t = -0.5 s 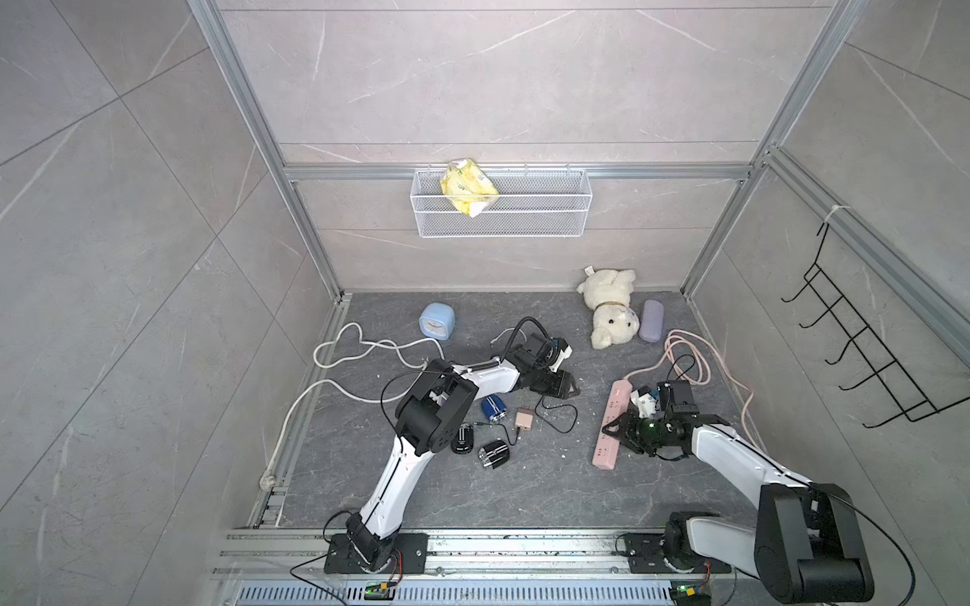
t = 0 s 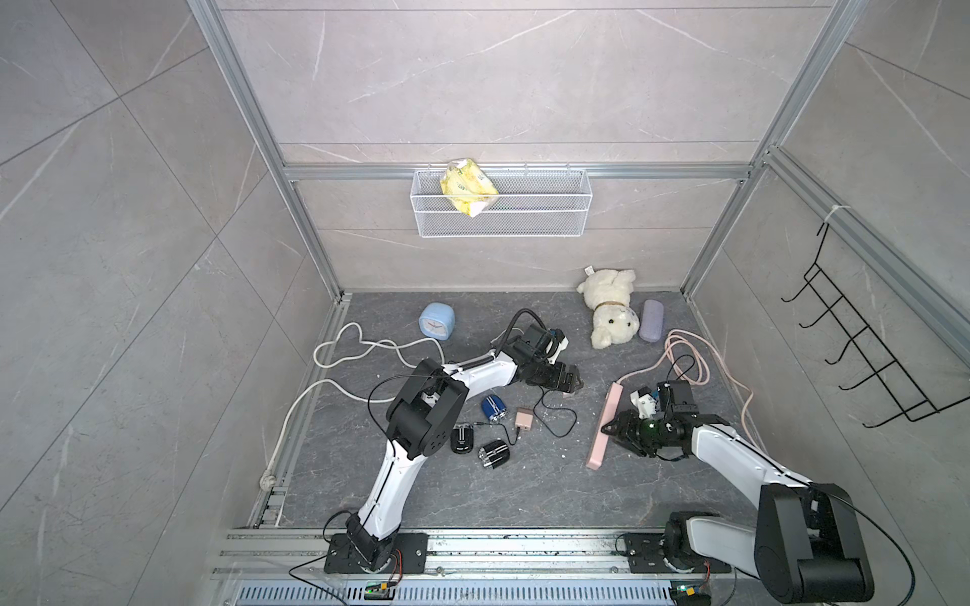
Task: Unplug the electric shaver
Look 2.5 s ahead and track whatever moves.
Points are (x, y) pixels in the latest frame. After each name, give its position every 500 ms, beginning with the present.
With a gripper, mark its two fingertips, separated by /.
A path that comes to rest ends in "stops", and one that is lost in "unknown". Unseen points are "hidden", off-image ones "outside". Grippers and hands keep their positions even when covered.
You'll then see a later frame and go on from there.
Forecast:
robot's left gripper: (555, 381)/(584, 386) (550, 349)/(582, 358) (436, 355)/(475, 359) (372, 390)/(411, 385) (360, 386)/(397, 378) (367, 385)/(402, 379)
robot's right gripper: (602, 430)/(613, 439) (609, 404)/(622, 414) (625, 354)/(645, 359) (627, 363)/(649, 367) (614, 366)/(648, 367) (611, 374)/(648, 375)

